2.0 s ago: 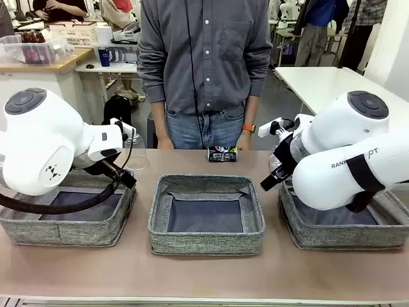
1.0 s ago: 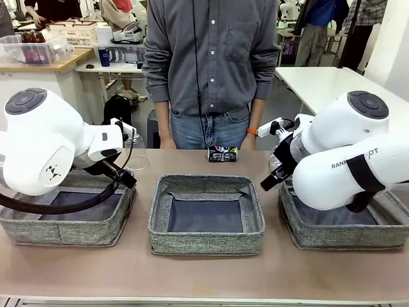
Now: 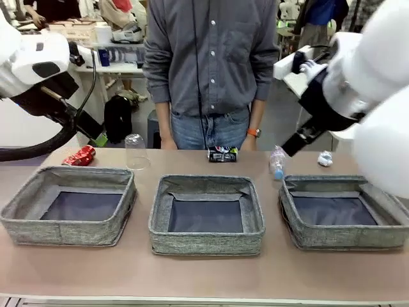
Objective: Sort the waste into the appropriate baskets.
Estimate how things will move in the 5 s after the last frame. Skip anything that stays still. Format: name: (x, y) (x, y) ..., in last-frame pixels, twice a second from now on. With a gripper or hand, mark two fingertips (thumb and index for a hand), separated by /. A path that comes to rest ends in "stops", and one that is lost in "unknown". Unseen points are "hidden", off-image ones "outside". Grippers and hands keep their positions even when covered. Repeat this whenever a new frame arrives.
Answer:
hand on the right: (241, 157)/(243, 166) (240, 157)/(243, 166) (240, 157)/(243, 166) (240, 157)/(243, 166) (271, 147)/(282, 149) (291, 132)/(313, 137) (294, 134)/(316, 142) stops
robot's left gripper: (101, 144)/(76, 130) (110, 149)/(89, 139) (73, 118)/(79, 133) (63, 115)/(77, 141) (48, 106)/(66, 134) stops
robot's right gripper: (316, 129)/(288, 151) (316, 130)/(286, 144) (332, 124)/(315, 100) (319, 128)/(313, 93) (322, 125)/(318, 86) (323, 125)/(319, 87) (323, 125)/(319, 87) (342, 138)/(319, 118) (365, 128)/(333, 118) (369, 137)/(338, 128) (378, 144)/(351, 133)

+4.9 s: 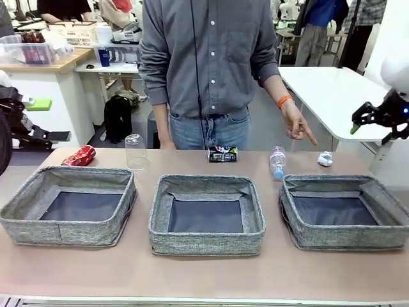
crumpled white paper ball: (325, 159) (325, 159) (325, 159) (325, 159) (325, 159) (325, 159) (324, 159) (327, 151) (344, 129) (328, 146) (325, 144)
hand on the left: (174, 159)/(170, 167) (174, 159)/(170, 167) (173, 159)/(169, 167) (174, 159)/(169, 167) (174, 159)/(169, 167) (173, 159)/(169, 167) (173, 159)/(169, 167) (173, 159)/(168, 167) (169, 159)/(165, 167) (158, 157)/(154, 166) (155, 157)/(151, 165)
hand on the right: (295, 134)/(316, 145) (295, 134)/(316, 145) (294, 134)/(316, 145) (294, 135)/(316, 145) (295, 135)/(316, 145) (295, 135)/(316, 145) (295, 135)/(316, 145) (294, 134)/(316, 145) (275, 142)/(282, 143) (233, 155)/(235, 163) (229, 155)/(231, 164)
robot's right gripper: (379, 142)/(351, 132) (364, 153)/(340, 143) (352, 163)/(331, 152) (342, 165)/(321, 155) (331, 165)/(321, 159) (326, 161)/(325, 160) (326, 161)/(326, 161) (328, 157)/(328, 157) (342, 130)/(342, 130) (332, 148)/(332, 148) (324, 145)/(324, 145)

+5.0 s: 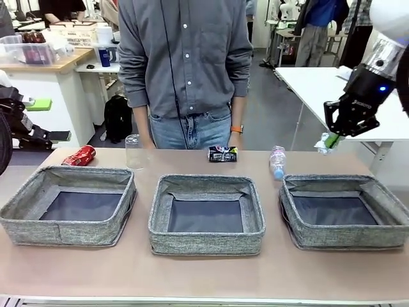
crumpled white paper ball: (325, 144) (233, 115) (206, 75) (204, 60) (204, 58) (204, 58) (204, 58) (204, 58) (204, 58) (175, 89) (139, 128)
hand on the left: (155, 157)/(151, 165) (156, 157)/(152, 165) (164, 157)/(160, 165) (169, 157)/(165, 165) (170, 157)/(166, 165) (170, 157)/(166, 165) (183, 144)/(178, 149) (146, 135)/(128, 143) (125, 146)/(102, 157) (123, 150)/(99, 161) (123, 150)/(99, 161)
hand on the right: (229, 155)/(231, 164) (230, 155)/(232, 164) (234, 156)/(237, 164) (238, 158)/(240, 166) stops
robot's left gripper: (50, 108)/(68, 135) (50, 108)/(68, 135) (50, 108)/(68, 135) (50, 107)/(68, 135) (50, 107)/(68, 134) (50, 107)/(68, 134) (50, 107)/(68, 134) (50, 107)/(68, 134) (50, 107)/(68, 134) (50, 106)/(68, 134) (23, 133)/(32, 155)
robot's right gripper: (324, 145)/(324, 145) (228, 119)/(228, 119) (202, 73)/(202, 73) (205, 57)/(205, 57) (205, 58)/(204, 58) (205, 58)/(204, 58) (205, 58)/(204, 58) (205, 58)/(204, 58) (205, 58)/(204, 58) (205, 59)/(204, 59) (163, 111)/(162, 111)

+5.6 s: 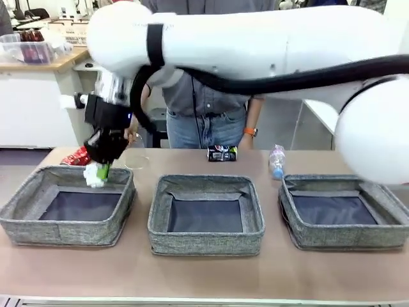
crumpled white paper ball: (95, 175) (85, 180) (96, 185) (80, 198) (79, 193) stops
hand on the left: (123, 150)/(99, 161) (121, 150)/(98, 161) (123, 150)/(100, 161) (137, 141)/(121, 152) (174, 131)/(177, 138) (160, 156)/(156, 164) (166, 156)/(161, 164) (171, 156)/(167, 165) (174, 157)/(170, 165) (175, 157)/(171, 165) (172, 149)/(165, 157)
hand on the right: (238, 156)/(240, 164) (238, 156)/(241, 164) (238, 156)/(240, 164) (236, 156)/(238, 164) (229, 155)/(232, 164) (226, 155)/(228, 163) (231, 155)/(233, 164) (235, 156)/(238, 164) (239, 156)/(241, 165) stops
robot's left gripper: outside outside outside outside outside (10, 122)/(24, 148) (68, 122)/(81, 149) (76, 116)/(91, 147) stops
robot's right gripper: (104, 176)/(104, 176) (93, 182)/(93, 182) (106, 172)/(85, 180) (108, 167)/(84, 176) (113, 151)/(88, 157) (179, 106)/(146, 101) (274, 87)/(247, 56) (308, 129)/(305, 91) stops

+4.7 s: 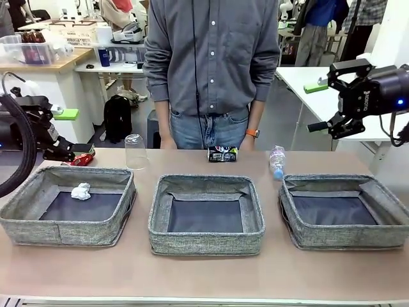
hand on the left: (176, 157)/(171, 165) (170, 143)/(161, 151) (164, 130)/(152, 137) (161, 122)/(145, 129) (160, 123)/(145, 131) (160, 124)/(144, 132) (159, 124)/(144, 133) (159, 124)/(144, 133) (160, 124)/(145, 133) stops
robot's left gripper: (77, 117)/(91, 147) (77, 117)/(91, 147) (77, 117)/(91, 147) (77, 117)/(91, 147) (82, 128)/(95, 145) (99, 120)/(102, 118) (97, 124)/(100, 122) (107, 136)/(110, 130) (120, 148)/(120, 139) (134, 158)/(133, 148) (144, 155)/(141, 145)

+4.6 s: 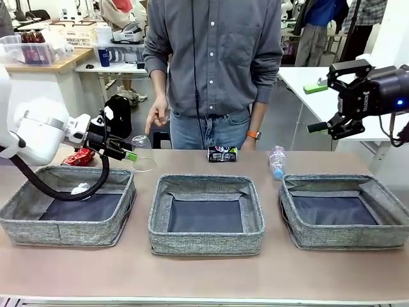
clear plastic cup: (143, 153) (144, 154) (145, 154) (144, 151) (132, 133) (121, 116) (99, 113) (85, 114) (112, 113) (148, 94) (183, 75)
hand on the left: (160, 125)/(147, 134) (161, 125)/(148, 135) (161, 125)/(148, 135) (161, 126)/(150, 136) (163, 134)/(157, 142) (164, 141)/(165, 148) (160, 149)/(158, 156) (155, 155)/(151, 163) (159, 156)/(155, 164) (167, 156)/(163, 165) (176, 157)/(171, 165)
hand on the right: (240, 158)/(243, 166) (240, 158)/(243, 166) (240, 158)/(243, 166) (239, 158)/(242, 166) (237, 157)/(239, 166) (234, 157)/(237, 165) (231, 156)/(233, 165) (228, 156)/(230, 164) (229, 156)/(232, 164) (235, 157)/(237, 165) (240, 157)/(243, 166)
robot's left gripper: (136, 159)/(135, 149) (145, 154)/(143, 144) (149, 156)/(147, 147) (153, 154)/(152, 150) (149, 154)/(148, 150) (134, 122)/(132, 121) (97, 112)/(94, 116) (96, 109)/(92, 115) (126, 107)/(118, 115) (188, 83)/(171, 88) (208, 74)/(189, 78)
robot's right gripper: (307, 129)/(304, 92) (307, 129)/(304, 92) (307, 129)/(304, 92) (307, 129)/(304, 92) (307, 129)/(304, 92) (307, 129)/(304, 91) (308, 129)/(304, 91) (308, 129)/(304, 91) (326, 118)/(322, 81) (340, 115)/(335, 78) (336, 117)/(331, 81)

